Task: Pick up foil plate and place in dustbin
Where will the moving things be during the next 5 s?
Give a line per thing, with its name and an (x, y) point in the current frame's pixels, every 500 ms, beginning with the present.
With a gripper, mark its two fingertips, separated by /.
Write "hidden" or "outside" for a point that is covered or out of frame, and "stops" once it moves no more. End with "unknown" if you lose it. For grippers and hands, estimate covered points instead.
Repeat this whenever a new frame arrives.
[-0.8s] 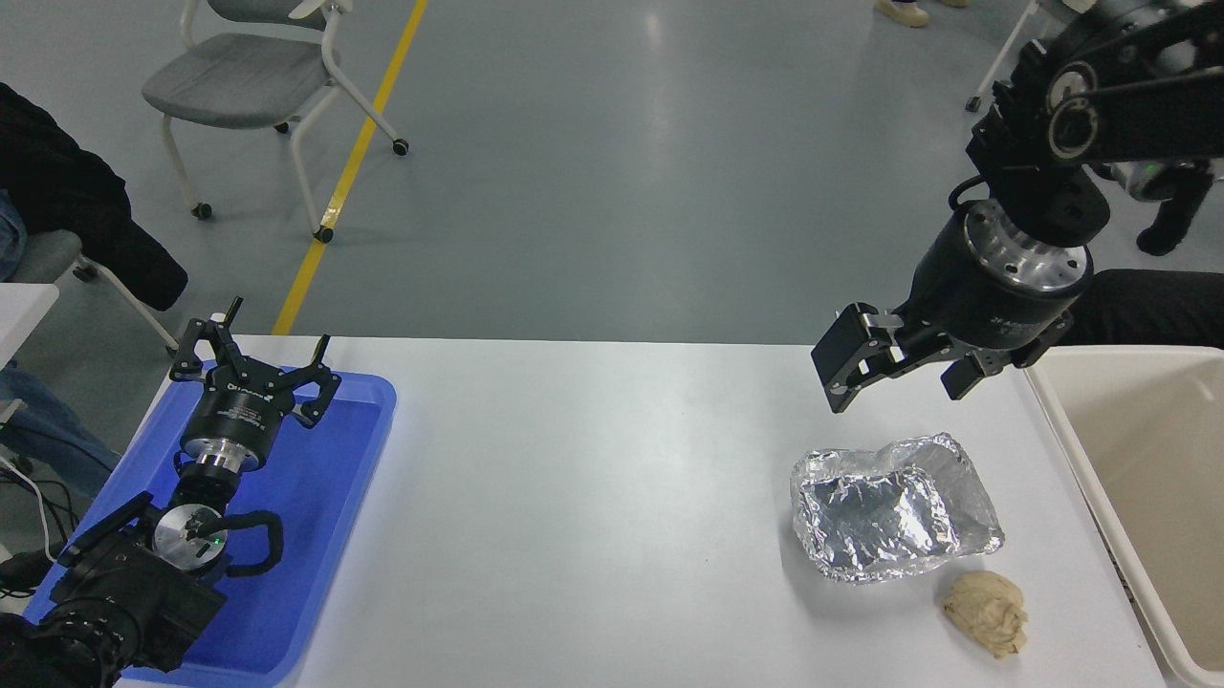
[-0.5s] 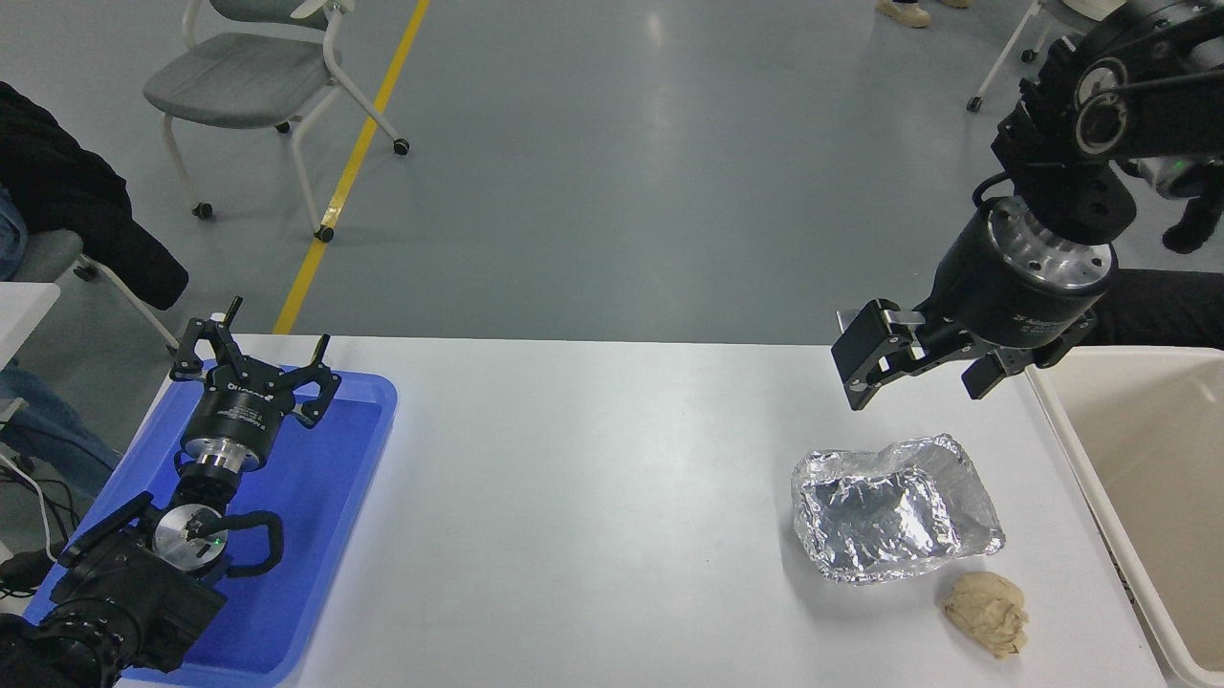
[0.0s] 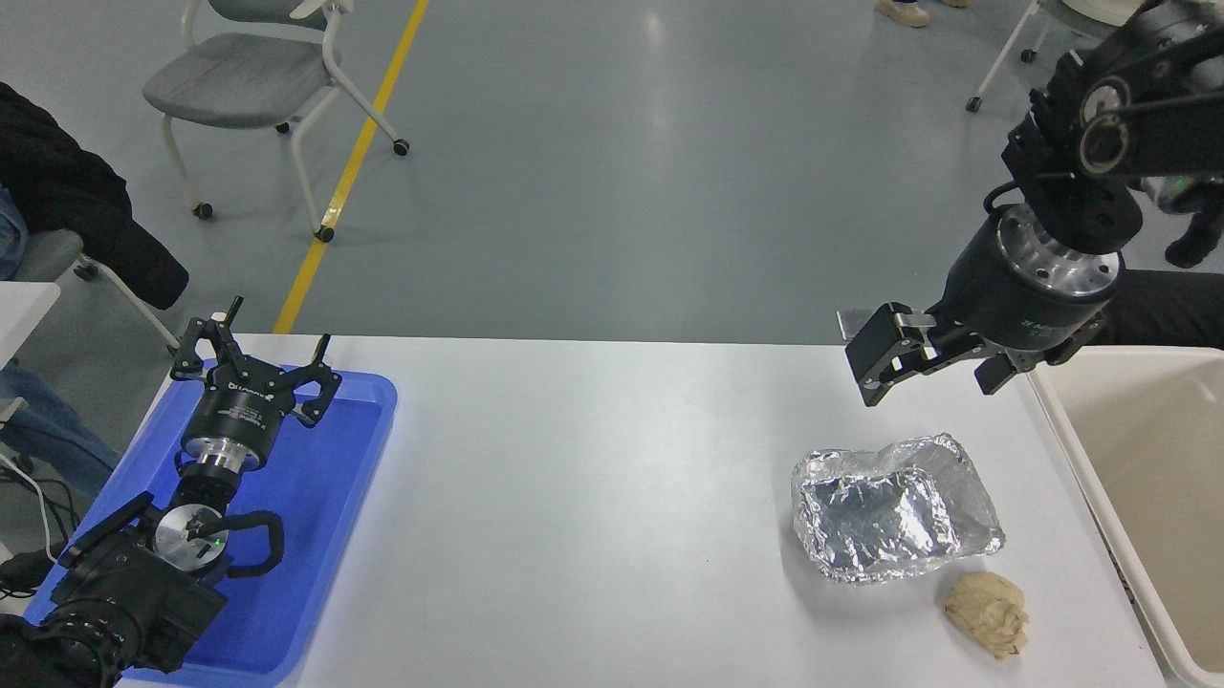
crumpled foil plate: (895, 508) (895, 508) (895, 508) (895, 508) (895, 508) (889, 482) (922, 420) (966, 336) (1018, 269) (1135, 269) (1177, 326)
robot's right gripper: (880, 397)/(987, 386) (942, 415)/(1037, 396) (983, 463)/(1067, 447) (971, 513)/(1052, 511) (976, 525)/(976, 525) (967, 514)/(967, 514) (1000, 464)/(1000, 464) (1081, 338)/(1081, 338) (1137, 267)/(1137, 267) outside outside

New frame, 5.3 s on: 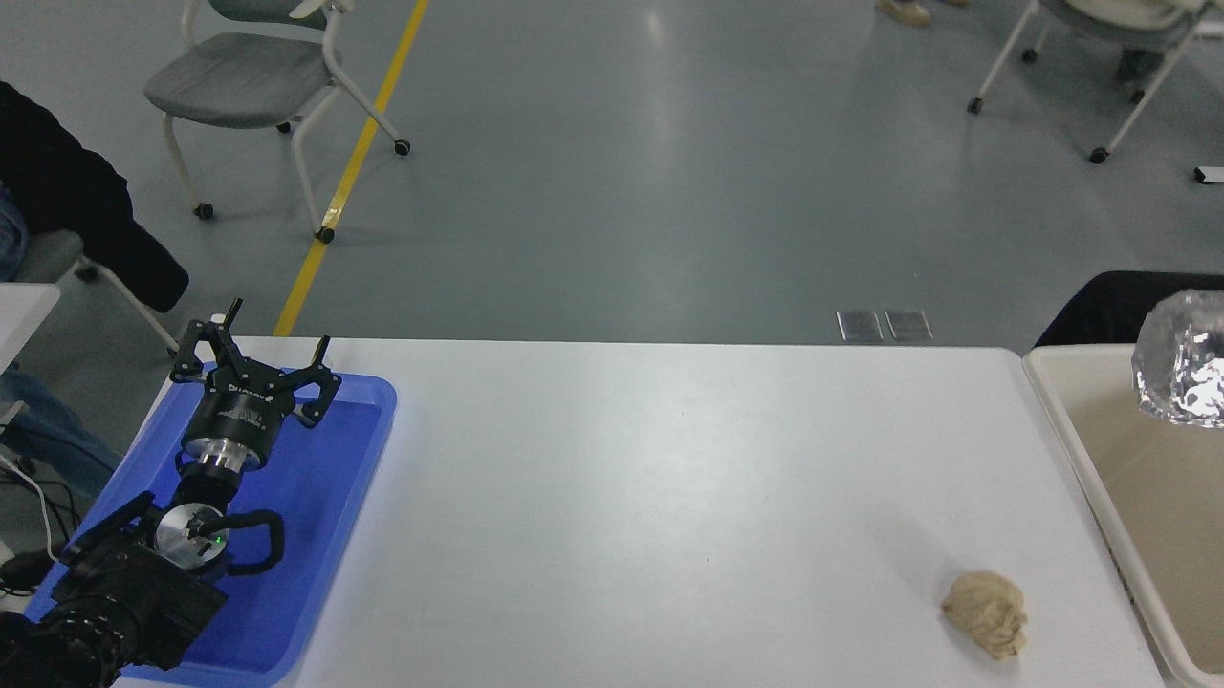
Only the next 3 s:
crumpled foil plate: (1201, 359) (1176, 439) (1141, 527) hidden hidden hidden hidden
robot's right gripper: outside outside outside (1220, 450)/outside (1088, 387)/(1184, 402) (904, 405)/(997, 400) (793, 437)/(890, 418)

